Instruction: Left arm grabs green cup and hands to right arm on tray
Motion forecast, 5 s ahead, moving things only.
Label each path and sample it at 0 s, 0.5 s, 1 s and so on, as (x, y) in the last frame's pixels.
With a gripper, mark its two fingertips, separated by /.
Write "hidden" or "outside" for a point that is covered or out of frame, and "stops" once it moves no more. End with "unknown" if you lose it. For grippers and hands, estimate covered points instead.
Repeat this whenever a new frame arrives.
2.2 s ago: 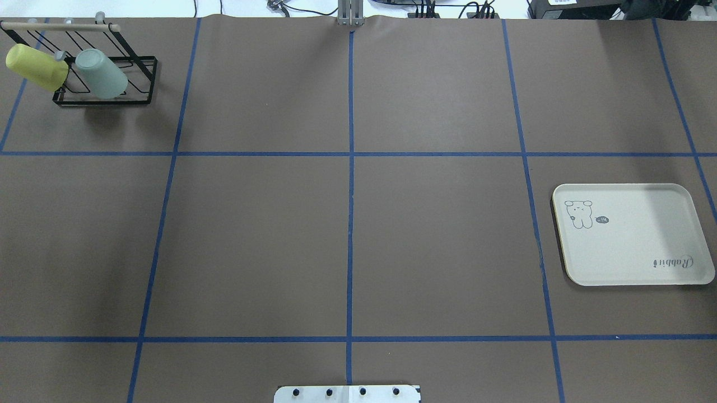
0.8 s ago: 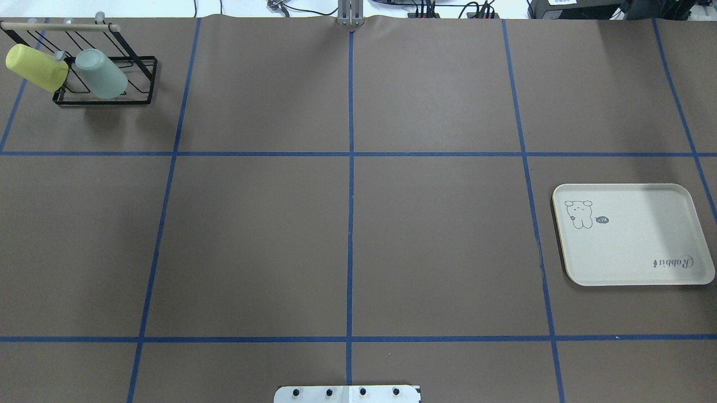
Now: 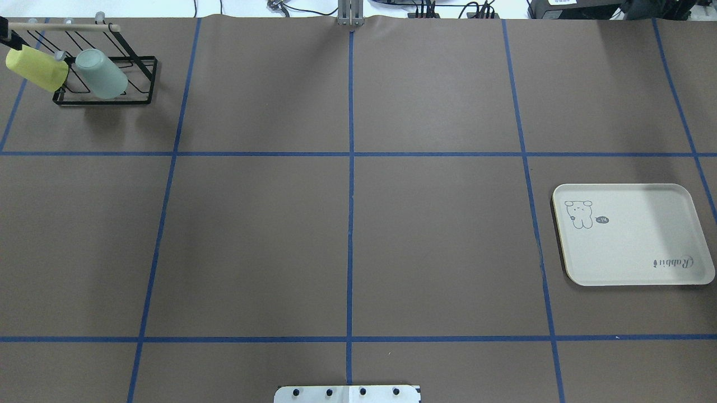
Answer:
pale green cup: (101, 73) (101, 73) (101, 73) (101, 73) (101, 73) (101, 73) (102, 72) (106, 69) (96, 61) (75, 51) (54, 23)
robot's left gripper: outside/(18, 44) (28, 63)/(77, 57) (45, 68)/(94, 63) (64, 67)/(108, 62) (71, 63)/(114, 58) (72, 65)/(115, 60) (80, 67)/(118, 63) (85, 65)/(116, 62) (74, 56)/(106, 53) (48, 42)/(82, 40) (3, 6)/(42, 2)

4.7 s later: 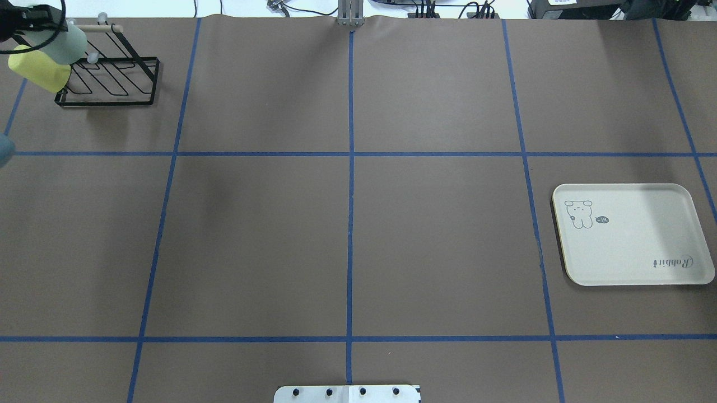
pale green cup: (58, 38) (51, 15) (75, 13) (220, 54) (271, 74) (320, 94) (347, 105) (368, 114) (388, 122) stops
robot's left gripper: (27, 27)/(63, 24) (8, 0)/outside (85, 11)/outside (197, 56)/(221, 28) (272, 94)/(293, 62) (316, 113)/(337, 77) (343, 125)/(365, 86) (363, 145)/(385, 102) (371, 145)/(389, 97) stops
robot's right gripper: outside outside (663, 85)/(699, 87) (596, 68)/(623, 86) (570, 69)/(587, 91) (539, 74)/(542, 102) (493, 104)/(478, 137) (503, 93)/(474, 131) (505, 100)/(471, 139) (486, 115)/(453, 154) (480, 105)/(446, 145)

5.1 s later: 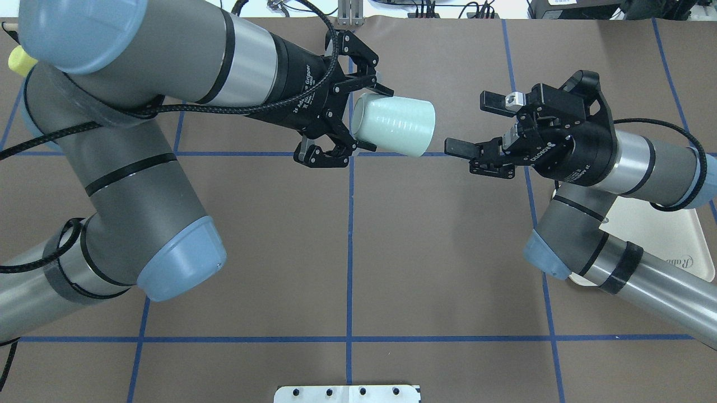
pale green cup: (393, 124) (399, 124) (408, 130) (418, 141) (420, 142) (428, 143) (430, 143) (431, 143) (432, 143) (432, 141) (440, 128)
robot's left gripper: (373, 144)/(388, 97) (377, 146)/(392, 98) (387, 148)/(403, 101) (394, 159)/(411, 113) (398, 160)/(414, 114) (405, 162)/(421, 116) (406, 162)/(423, 116) (407, 161)/(424, 115) (408, 162)/(425, 115) (409, 161)/(426, 114) (403, 169)/(428, 103)
robot's right gripper: (480, 103)/(446, 144) (480, 100)/(445, 141) (479, 101)/(445, 142) (479, 101)/(445, 142) (480, 101)/(445, 142) (467, 106)/(443, 135) (463, 110)/(443, 135) (456, 115)/(444, 130) (453, 118)/(446, 128) stops

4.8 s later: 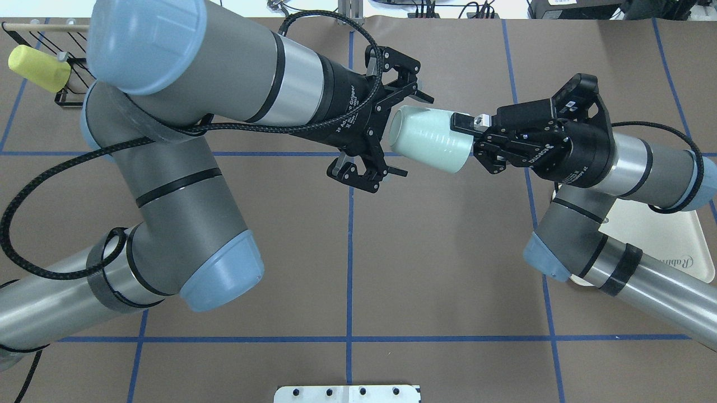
pale green cup: (432, 139) (454, 109) (475, 78) (509, 63) (555, 61) (605, 88) (632, 106) (640, 139) (641, 177) (638, 204) (634, 218)
robot's left gripper: (406, 167)/(428, 108) (402, 169)/(427, 102) (399, 166)/(424, 100) (381, 156)/(414, 95) (313, 119)/(353, 72) (228, 76)/(278, 48) (163, 63)/(218, 58) (107, 57)/(164, 61) (32, 48)/(93, 59) (22, 56)/(83, 67) (23, 58)/(83, 69)
robot's right gripper: (451, 123)/(449, 124) (454, 122)/(452, 124) (481, 73)/(480, 74) (503, 46)/(503, 47) (548, 46)/(549, 46) (592, 83)/(594, 82) (622, 109)/(624, 109) (633, 146)/(635, 146) (624, 187)/(626, 187) (624, 207)/(625, 206) (619, 214)/(621, 213)

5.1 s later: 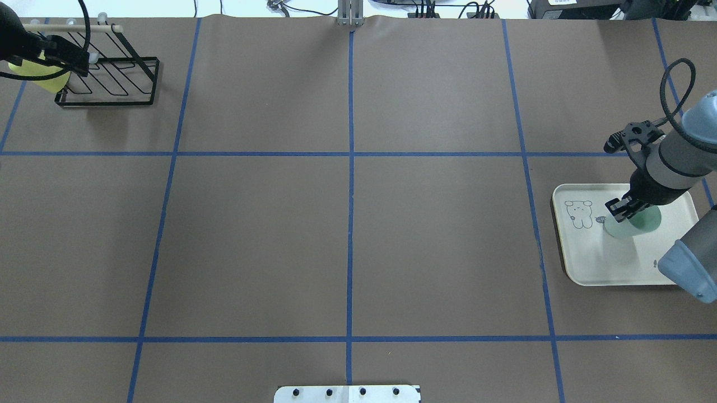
robot's left gripper: (23, 59)/(84, 70) (24, 59)/(84, 70) (10, 66)/(70, 82) outside/(10, 108) outside outside outside stops
robot's right gripper: (618, 215)/(621, 213) (613, 210)/(645, 197) (669, 162)/(713, 144) (710, 133)/outside outside outside outside outside outside stops

